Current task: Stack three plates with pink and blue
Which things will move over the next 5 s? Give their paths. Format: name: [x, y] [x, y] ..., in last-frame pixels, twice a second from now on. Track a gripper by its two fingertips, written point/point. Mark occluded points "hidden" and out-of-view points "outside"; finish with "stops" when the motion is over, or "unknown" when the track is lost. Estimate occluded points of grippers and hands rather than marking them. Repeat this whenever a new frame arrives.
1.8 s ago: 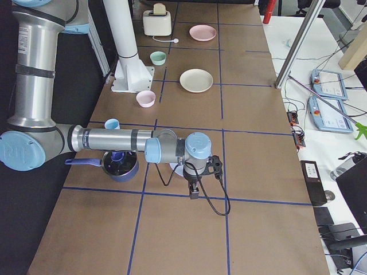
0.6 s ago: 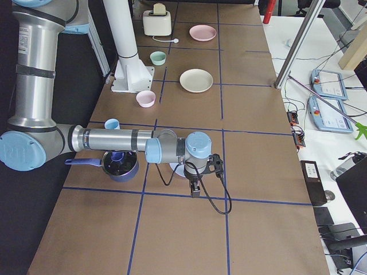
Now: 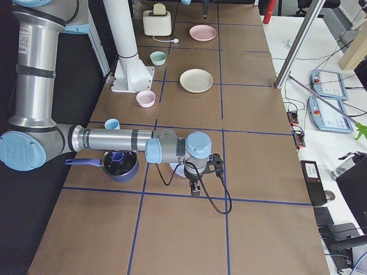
pink plate: [203, 33] [203, 33] [203, 33] [203, 33] [202, 35] [210, 37] [204, 56] [200, 71] [198, 76] [196, 80] [196, 80]
right gripper: [205, 18]/[205, 16] [204, 22]/[204, 20] [203, 26]/[203, 23] [203, 28]/[203, 26] [202, 28]/[202, 26] [209, 30]/[209, 29] [204, 48]/[204, 46] [200, 60]/[200, 58] [200, 62]/[200, 59] [200, 64]/[200, 60] outside

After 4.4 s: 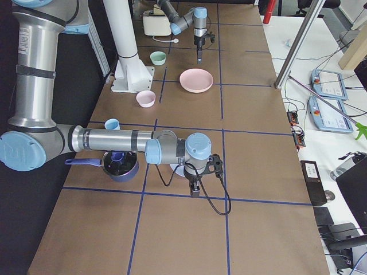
blue plate: [190, 160] [190, 160] [190, 160] [190, 160] [190, 160] [190, 159] [191, 155] [193, 149] [197, 136] [209, 100] [205, 82]
left gripper: [195, 197]/[195, 192] [195, 194]/[195, 188] [194, 190]/[194, 185] [194, 186]/[194, 181] [192, 184]/[192, 179] [190, 181]/[190, 177] [190, 176]/[190, 172] [192, 168]/[192, 165] [196, 154]/[196, 150] [208, 117]/[208, 113] [201, 96]/[201, 93]

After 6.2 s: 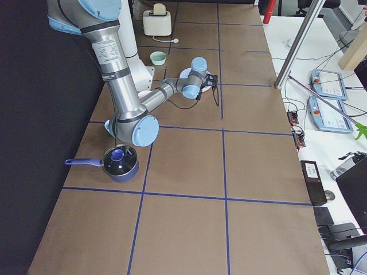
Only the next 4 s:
left gripper: [198, 96]/[198, 90] [212, 131]/[211, 126] [224, 167]/[221, 162] [202, 201]/[201, 196] [198, 208]/[197, 203] [194, 213]/[194, 208] stops

